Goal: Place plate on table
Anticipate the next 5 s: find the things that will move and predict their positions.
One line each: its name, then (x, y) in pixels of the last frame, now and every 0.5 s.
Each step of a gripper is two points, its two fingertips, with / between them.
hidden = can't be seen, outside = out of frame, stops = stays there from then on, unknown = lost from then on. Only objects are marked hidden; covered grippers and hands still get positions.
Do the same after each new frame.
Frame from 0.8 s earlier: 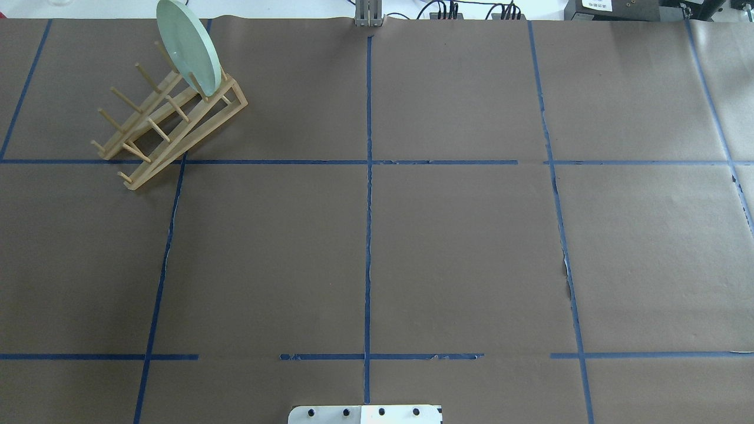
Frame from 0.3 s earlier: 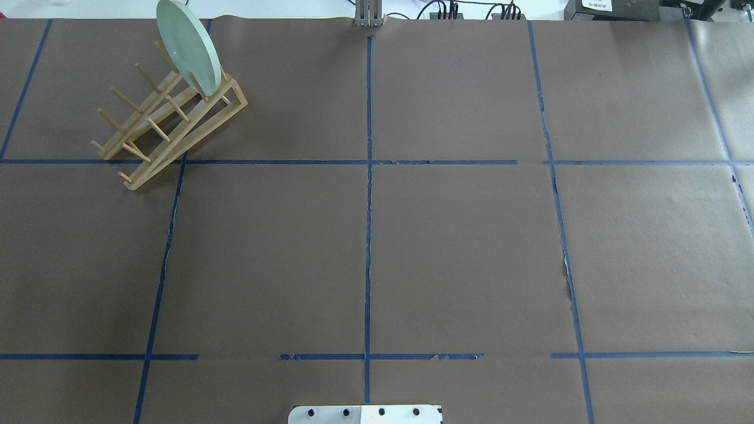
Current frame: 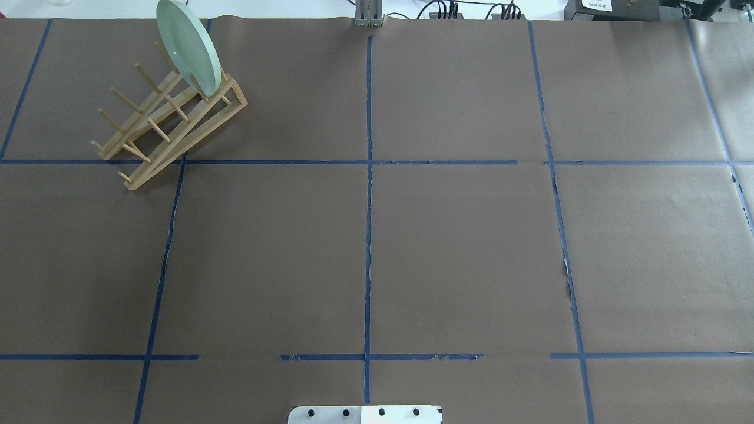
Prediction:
pale green plate: (188, 48) (188, 48) (188, 48) (188, 48) (188, 48) (188, 48) (188, 48) (188, 48) (189, 47) (191, 38) (186, 18)
robot's left gripper: outside outside outside (54, 27)/outside (143, 19)/outside (174, 35)/outside (175, 33)/outside (174, 16)/outside (179, 7)/outside outside outside

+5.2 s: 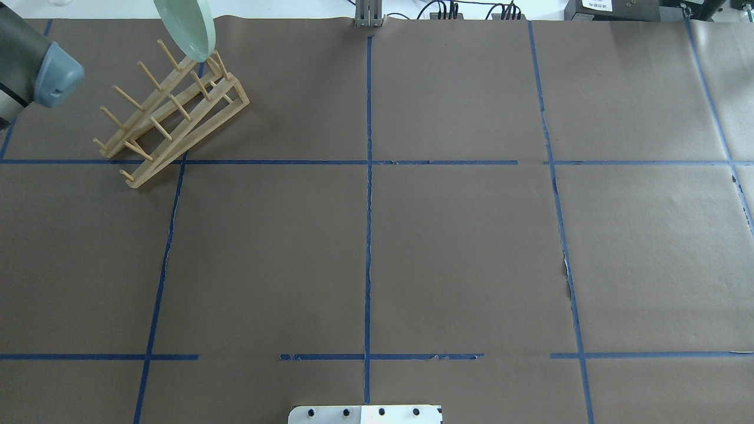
pale green plate: (184, 11) (203, 16) (239, 129) (251, 194) (258, 246) (259, 252) stops
robot's left gripper: outside outside (283, 107)/(284, 106) (286, 205)/(288, 205) (294, 233)/(295, 233) (291, 235)/(305, 231) (234, 171)/(283, 169) (54, 70)/(106, 84) outside outside outside

